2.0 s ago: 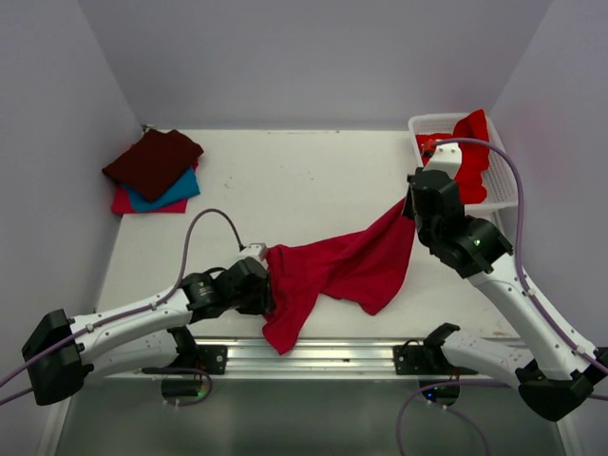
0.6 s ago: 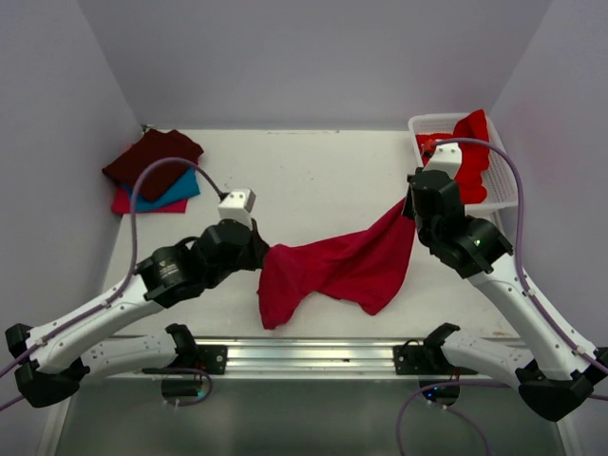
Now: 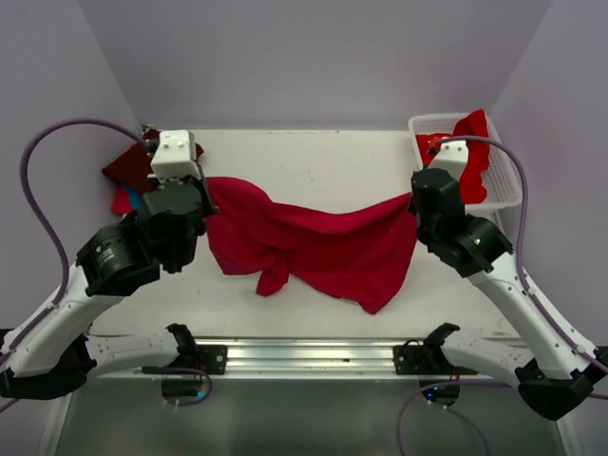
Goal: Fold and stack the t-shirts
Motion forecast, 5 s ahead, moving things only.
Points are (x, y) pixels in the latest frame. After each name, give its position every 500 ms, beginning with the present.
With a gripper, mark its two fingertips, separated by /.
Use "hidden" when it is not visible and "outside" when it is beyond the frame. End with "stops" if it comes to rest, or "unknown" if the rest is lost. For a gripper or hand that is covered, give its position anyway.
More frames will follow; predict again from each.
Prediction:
crimson t-shirt: (313, 241) (302, 211) (304, 216) (310, 212) (317, 207) (291, 180) (287, 177) (248, 203) (251, 218) (308, 194) (304, 174)
robot's left gripper: (201, 175)/(201, 175) (169, 130)/(169, 130) (173, 126)/(173, 126) (238, 109)/(238, 109) (269, 83)/(269, 83) (173, 93)/(173, 93) (187, 91)/(187, 91) (97, 93)/(97, 93) (142, 80)/(142, 80) (213, 84)/(213, 84) (224, 71)/(224, 71)
robot's right gripper: (427, 185)/(427, 185) (451, 150)/(451, 150) (476, 144)/(476, 144) (428, 118)/(428, 118) (389, 106)/(389, 106) (408, 104)/(408, 104) (388, 104)/(388, 104) (375, 110)/(375, 110) (386, 91)/(386, 91) (395, 76)/(395, 76) (403, 95)/(403, 95)

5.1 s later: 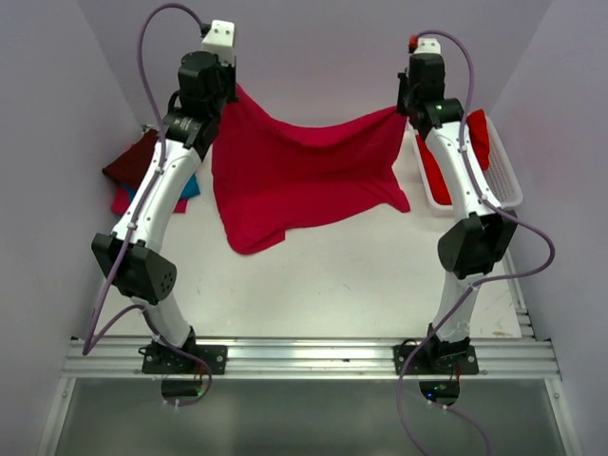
crimson t-shirt: (302, 171) (306, 179) (307, 168) (309, 161) (307, 216) (297, 164) (295, 186) (300, 243) (308, 241) (309, 230) (313, 228)
robot's left gripper: (226, 73)/(226, 73) (211, 101)/(211, 101) (200, 93)/(200, 93) (119, 88)/(119, 88) (168, 80)/(168, 80) (185, 90)/(185, 90) (86, 125)/(86, 125) (165, 101)/(165, 101) (208, 157)/(208, 157) (216, 145)/(216, 145) (217, 145)/(217, 145)
robot's right gripper: (409, 101)/(409, 101) (415, 118)/(415, 118) (428, 108)/(428, 108) (504, 98)/(504, 98) (435, 94)/(435, 94) (434, 98)/(434, 98) (513, 120)/(513, 120) (433, 107)/(433, 107) (393, 154)/(393, 154) (396, 143)/(396, 143) (422, 156)/(422, 156)

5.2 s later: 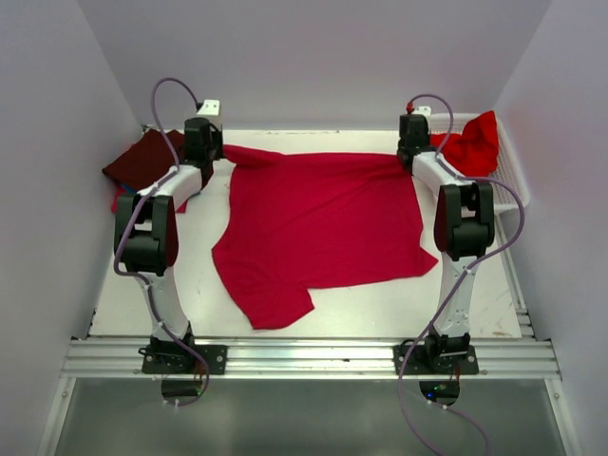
crimson t-shirt: (315, 228) (315, 226) (308, 206) (294, 188) (286, 230) (292, 222) (308, 193) (289, 139) (237, 183) (263, 245) (280, 257)
robot's left gripper: (217, 144)/(217, 144) (214, 132)/(214, 132) (200, 94)/(200, 94) (138, 130)/(138, 130) (153, 118)/(153, 118) (213, 110)/(213, 110) (210, 108)/(210, 108) (165, 28)/(165, 28) outside (41, 102)/(41, 102) (146, 138)/(146, 138)
robot's right gripper: (422, 156)/(422, 156) (415, 152)/(415, 152) (418, 112)/(418, 112) (459, 139)/(459, 139) (434, 138)/(434, 138) (420, 102)/(420, 102) (402, 119)/(402, 119) (444, 41)/(444, 41) (506, 76)/(506, 76) (488, 98)/(488, 98) (419, 140)/(419, 140)

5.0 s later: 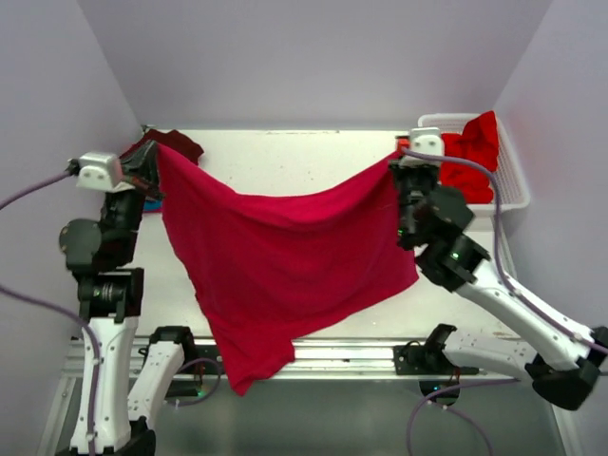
crimson t-shirt: (281, 258) (291, 241) (303, 234) (313, 228) (313, 230) (313, 236) (313, 242) stops
robot's left gripper: (152, 140)/(152, 140) (183, 145)/(183, 145) (214, 138)/(214, 138) (229, 119)/(229, 119) (233, 124)/(233, 124) (238, 165)/(238, 165) (230, 175)/(230, 175) (224, 180)/(224, 180) (221, 190)/(221, 190) (221, 194)/(221, 194) (220, 197)/(220, 197)
robot's right gripper: (414, 141)/(414, 141) (395, 144)/(395, 144) (408, 142)/(408, 142) (425, 147)/(425, 147) (417, 147)/(417, 147) (417, 175)/(417, 175) (419, 195)/(419, 195) (421, 200)/(421, 200) (422, 203)/(422, 203) stops

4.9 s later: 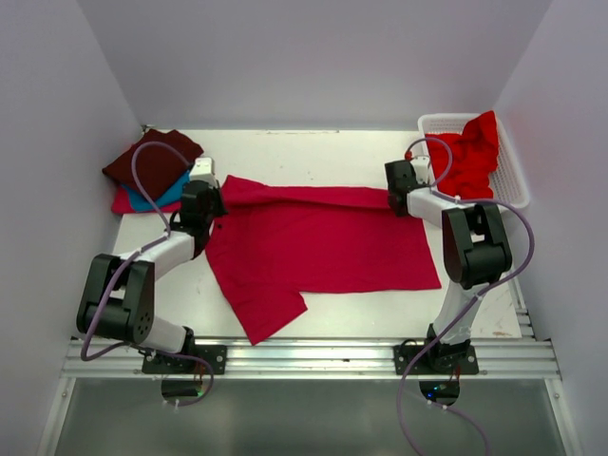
robot's left gripper: (220, 197)/(220, 197) (213, 202)/(225, 200) (214, 184)/(221, 183) (241, 193)/(241, 193) (255, 188)/(265, 187) (265, 197)/(273, 196) (267, 201)/(267, 201) (271, 204)/(271, 204) (275, 221)/(291, 221) (264, 201)/(264, 201) (251, 205)/(251, 205)
robot's right gripper: (423, 208)/(423, 208) (409, 207)/(435, 210) (411, 195)/(417, 195) (323, 199)/(327, 199) (311, 211)/(318, 209) (323, 215)/(331, 213) (327, 221)/(334, 219) (329, 221)/(336, 219) (328, 222)/(338, 220) (341, 219)/(341, 219) (398, 208)/(398, 208)

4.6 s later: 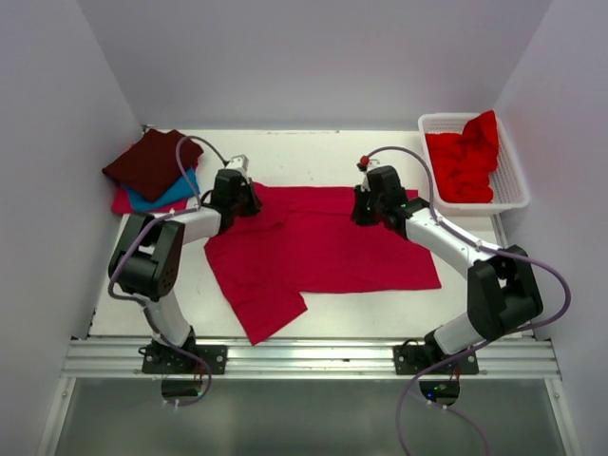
robot's left gripper: (261, 204)/(261, 204) (248, 206)/(248, 206) (241, 211)/(241, 211) (241, 211)/(241, 211) (241, 212)/(241, 212) (242, 212)/(242, 212) (242, 213)/(242, 213) (242, 213)/(242, 213) (239, 219)/(244, 218) (245, 237)/(259, 236) (249, 314)/(268, 315)
robot's right gripper: (353, 217)/(353, 217) (403, 206)/(403, 206) (392, 203)/(392, 203) (400, 197)/(400, 197) (412, 192)/(412, 192) (405, 174)/(405, 174) (393, 194)/(393, 194) (397, 214)/(397, 214) (397, 221)/(403, 223) (400, 231)/(421, 236) (402, 243)/(426, 249)

